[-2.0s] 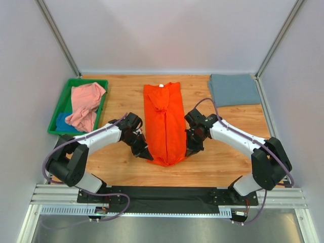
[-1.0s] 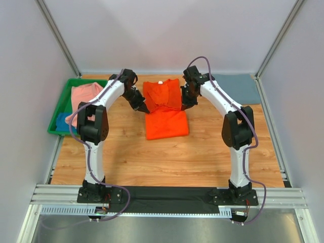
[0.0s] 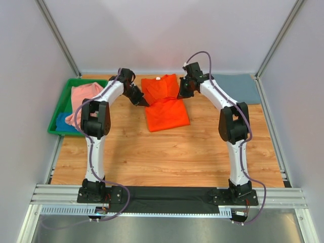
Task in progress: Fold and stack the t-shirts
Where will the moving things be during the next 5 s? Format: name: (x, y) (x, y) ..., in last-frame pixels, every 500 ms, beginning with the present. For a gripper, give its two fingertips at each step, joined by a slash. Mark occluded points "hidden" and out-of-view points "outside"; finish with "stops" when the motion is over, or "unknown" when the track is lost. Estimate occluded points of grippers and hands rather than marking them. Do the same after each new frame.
orange t-shirt: (165, 103) (164, 102) (164, 101) (164, 103) (168, 111) (171, 126) stops
robot's left gripper: (149, 105)/(149, 105) (140, 102)/(144, 98) (144, 123)/(149, 120) (147, 126)/(151, 123) (148, 133)/(148, 133) (143, 146)/(147, 144) (145, 127)/(149, 126) (147, 123)/(150, 123) (150, 121)/(150, 121) stops
robot's right gripper: (179, 97)/(179, 97) (183, 99)/(190, 100) (184, 113)/(190, 114) (186, 121)/(186, 121) (187, 134)/(187, 134) (192, 146)/(195, 147) (189, 126)/(194, 126) (189, 125)/(192, 126) (190, 125)/(190, 125) (188, 123)/(191, 124) (189, 121)/(192, 122)

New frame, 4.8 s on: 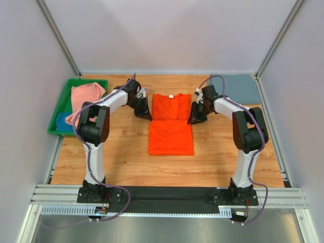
robot's left gripper: (152, 120)/(152, 120) (152, 120)/(152, 120) (153, 119)/(153, 119) (153, 120)/(153, 120) (153, 116)/(153, 116) (151, 116)/(151, 116) (158, 132)/(158, 132) (153, 150)/(154, 150) (149, 156)/(155, 155) (149, 160)/(155, 159) (148, 159)/(153, 156)
robot's right gripper: (188, 123)/(191, 123) (188, 120)/(191, 121) (188, 120)/(191, 120) (189, 121)/(189, 121) (193, 120)/(193, 120) (195, 122)/(199, 123) (194, 129)/(195, 130) (195, 147)/(197, 148) (193, 150)/(199, 152) (191, 154)/(196, 156) (192, 156)/(194, 157)

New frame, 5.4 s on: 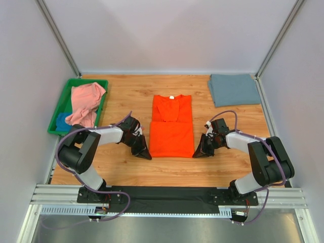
orange t-shirt: (172, 127) (174, 130) (176, 134) (177, 136) stops
robot's left gripper: (151, 159)/(151, 158) (150, 159)/(150, 159) (146, 163)/(149, 162) (152, 167)/(156, 165) (150, 161)/(154, 159) (154, 167)/(158, 165) (153, 164)/(157, 161) (156, 167)/(158, 166) (156, 165)/(156, 165) (156, 161)/(156, 161) (158, 150)/(158, 150)
robot's right gripper: (193, 157)/(193, 157) (197, 159)/(197, 159) (199, 164)/(199, 164) (200, 165)/(200, 165) (200, 165)/(200, 165) (200, 166)/(200, 166) (200, 166)/(200, 166) (200, 166)/(200, 166) (202, 165)/(202, 165) (205, 161)/(205, 161) (205, 142)/(205, 142)

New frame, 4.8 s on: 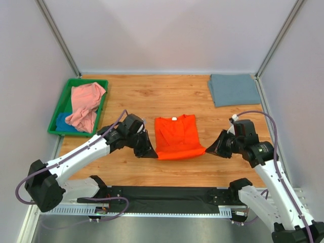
orange t-shirt: (178, 138) (177, 134) (176, 129) (177, 123) (178, 122) (178, 122) (174, 123) (172, 123) (170, 121) stops
robot's left gripper: (157, 156)/(157, 156) (158, 135)/(158, 135) (159, 116)/(159, 116) (159, 106)/(161, 105) (155, 104)/(158, 102) (150, 118)/(153, 117) (144, 117)/(148, 115) (160, 111)/(162, 110) (158, 109)/(160, 107) (145, 111)/(149, 109) (157, 126)/(160, 125)
robot's right gripper: (206, 151)/(206, 151) (200, 128)/(200, 128) (194, 111)/(194, 111) (196, 104)/(196, 104) (196, 107)/(203, 111) (192, 119)/(198, 121) (188, 125)/(192, 127) (192, 119)/(200, 122) (193, 119)/(197, 121) (186, 110)/(191, 112) (186, 119)/(192, 121)

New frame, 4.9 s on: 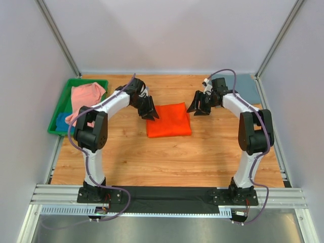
orange t-shirt: (169, 120) (170, 125) (168, 129) (168, 128) (168, 127) (169, 126) (171, 122) (173, 123) (175, 123) (172, 123) (170, 123)
robot's left gripper: (155, 120)/(159, 118) (153, 138)/(157, 137) (153, 128)/(158, 126) (146, 113)/(150, 112) (148, 114)/(150, 114) (153, 106)/(153, 106) (162, 99)/(162, 99) (157, 98)/(161, 96) (158, 123)/(163, 122) (149, 133)/(156, 131) (155, 118)/(161, 116)
robot's right gripper: (187, 112)/(194, 114) (188, 136)/(188, 136) (189, 132)/(195, 133) (185, 112)/(192, 114) (183, 112)/(185, 113) (185, 110)/(185, 110) (194, 115)/(194, 116) (197, 114)/(205, 119) (195, 126)/(198, 129) (191, 121)/(192, 122) (195, 112)/(196, 112)

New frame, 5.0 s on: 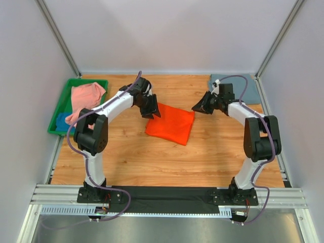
robot's left gripper: (154, 118)/(161, 116) (146, 133)/(152, 131) (150, 125)/(156, 122) (146, 137)/(152, 135) (165, 137)/(171, 135) (157, 135)/(163, 134) (148, 135)/(155, 133) (147, 138)/(153, 136) (146, 138)/(152, 135) (145, 138)/(151, 135) (143, 136)/(149, 134)
robot's right gripper: (193, 109)/(194, 109) (190, 109)/(191, 110) (183, 108)/(184, 109) (185, 135)/(187, 136) (179, 144)/(180, 145) (186, 133)/(193, 136) (189, 127)/(197, 130) (185, 122)/(192, 125) (186, 117)/(196, 121) (185, 115)/(194, 119) (183, 117)/(190, 119)

